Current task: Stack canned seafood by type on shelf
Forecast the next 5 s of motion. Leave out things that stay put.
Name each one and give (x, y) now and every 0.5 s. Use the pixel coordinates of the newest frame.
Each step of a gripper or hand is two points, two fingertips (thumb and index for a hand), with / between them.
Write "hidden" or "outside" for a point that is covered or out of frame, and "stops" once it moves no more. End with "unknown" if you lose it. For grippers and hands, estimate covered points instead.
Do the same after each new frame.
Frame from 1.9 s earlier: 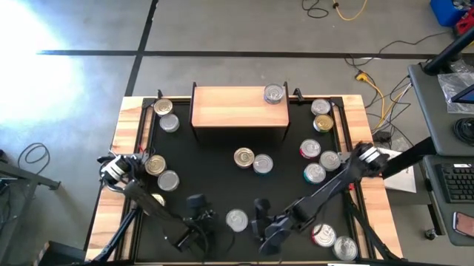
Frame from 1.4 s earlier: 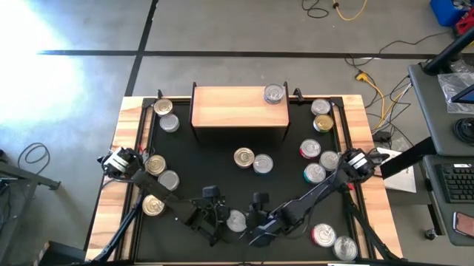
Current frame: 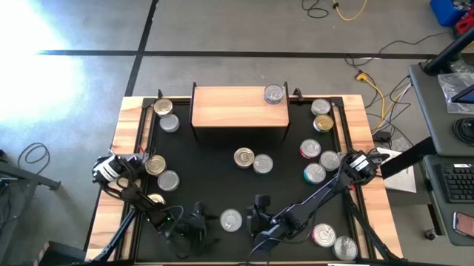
left gripper: (220, 217)/(219, 239) (220, 209)/(221, 231) (223, 213)/(225, 235) (233, 207)/(234, 229) (234, 208)/(236, 230) (236, 208)/(236, 231) (235, 208)/(234, 231) (233, 208)/(232, 230) (234, 209)/(233, 232) (236, 212)/(236, 235) (238, 213)/(238, 237)

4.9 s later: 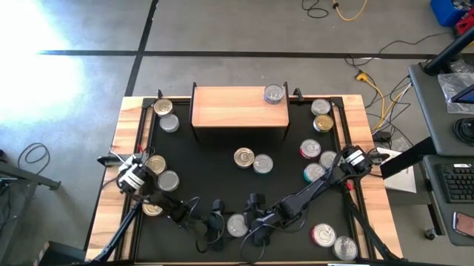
blue-labelled silver can: (237, 225) (237, 222) (227, 205) (230, 174) (250, 137) (264, 116) (269, 104) (271, 92) (273, 86) stops
left gripper: (238, 214)/(238, 238) (238, 211)/(238, 235) (227, 194)/(228, 218) (230, 163)/(232, 187) (250, 126)/(250, 150) (266, 106)/(266, 127) (272, 94)/(271, 114) (273, 82)/(272, 102) (277, 79)/(273, 97) stops
right gripper: (239, 214)/(240, 236) (238, 211)/(240, 233) (241, 199)/(243, 220) (257, 155)/(253, 176) (265, 115)/(260, 141) (267, 101)/(264, 127) (266, 92)/(266, 115) (266, 82)/(265, 102) (266, 77)/(265, 96) stops
hand on the left: outside outside outside outside outside outside outside (234, 254)/(251, 243) (240, 244)/(259, 232) (238, 242)/(259, 230) (236, 242)/(258, 231)

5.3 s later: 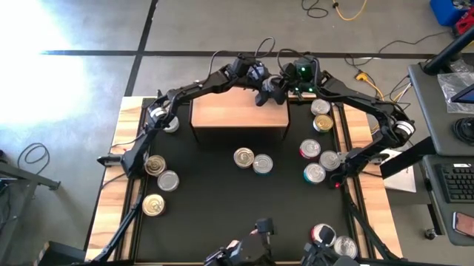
hand on the left: (235, 242)/(256, 231) (232, 245)/(248, 232) (232, 246)/(247, 234) (232, 246)/(248, 234) (232, 246)/(249, 234) (230, 245)/(249, 232) (231, 246)/(250, 233) (235, 246)/(256, 233) (236, 246)/(256, 234) (233, 248)/(251, 234) (231, 248)/(249, 234)

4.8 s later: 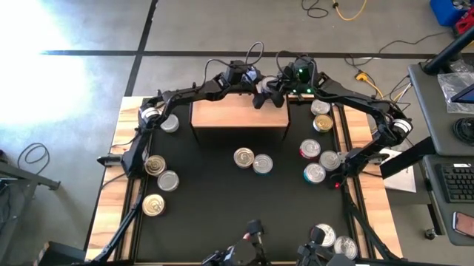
left gripper: (272, 77)/(272, 96) (272, 78)/(271, 98) (272, 79)/(271, 98) (272, 79)/(271, 98) (272, 79)/(271, 98) (271, 82)/(269, 100) (270, 82)/(268, 101) (254, 72)/(260, 91) (243, 82)/(244, 107) (225, 113)/(222, 138) (213, 134)/(211, 159)
right gripper: (265, 77)/(264, 96) (264, 78)/(264, 98) (264, 79)/(264, 98) (264, 79)/(264, 98) (264, 79)/(264, 98) (263, 81)/(263, 100) (263, 81)/(263, 101) (271, 84)/(271, 100) (271, 83)/(271, 99) (268, 85)/(269, 100) (266, 83)/(270, 98)
hand on the left: (231, 248)/(249, 233) (232, 250)/(250, 236) (231, 250)/(250, 234) (232, 250)/(250, 235) (231, 250)/(250, 236) (224, 256)/(244, 238) (221, 256)/(243, 239) (201, 264)/(226, 248) outside outside outside

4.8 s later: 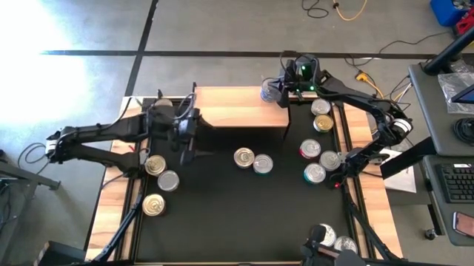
red-labelled silver can: (323, 235) (323, 235) (323, 235) (323, 235) (323, 235) (323, 235) (323, 235) hidden hidden hidden (287, 229)
left gripper: (215, 128)/(213, 154) (209, 143)/(207, 167) (205, 158)/(199, 182) (200, 173)/(192, 199) (196, 188)/(185, 215) (203, 200)/(195, 225) (210, 212)/(206, 234) (209, 221)/(206, 242) (208, 224)/(206, 247) (216, 223)/(213, 247) (224, 222)/(221, 247)
right gripper: (267, 83)/(269, 99) (265, 81)/(273, 97) (268, 110)/(272, 126) (273, 146)/(270, 161) (278, 183)/(269, 197) (281, 194)/(276, 210) (284, 205)/(282, 223) (293, 212)/(293, 231) (298, 215)/(297, 235) (292, 217)/(290, 237) (286, 218)/(282, 238)

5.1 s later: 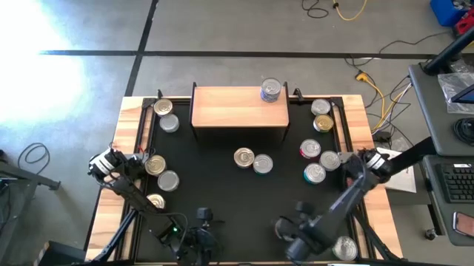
red-labelled silver can: (287, 229) (274, 224) (268, 221) (259, 222) (248, 223) (238, 224) (235, 223) stops
left gripper: (225, 222)/(222, 248) (225, 219)/(221, 245) (223, 216)/(220, 242) (222, 217)/(219, 242) (221, 220)/(218, 244) (220, 222)/(217, 246) (222, 217)/(220, 241) (223, 213)/(222, 237) (222, 216)/(220, 239) (220, 214)/(218, 236) (219, 211)/(217, 235)
right gripper: (285, 218)/(281, 238) (272, 213)/(268, 233) (271, 210)/(266, 231) (264, 208)/(261, 232) (255, 208)/(254, 232) (247, 207)/(247, 233) (243, 206)/(242, 230) (241, 207)/(239, 229) (248, 215)/(247, 235) (251, 220)/(250, 239) (249, 219)/(248, 239)

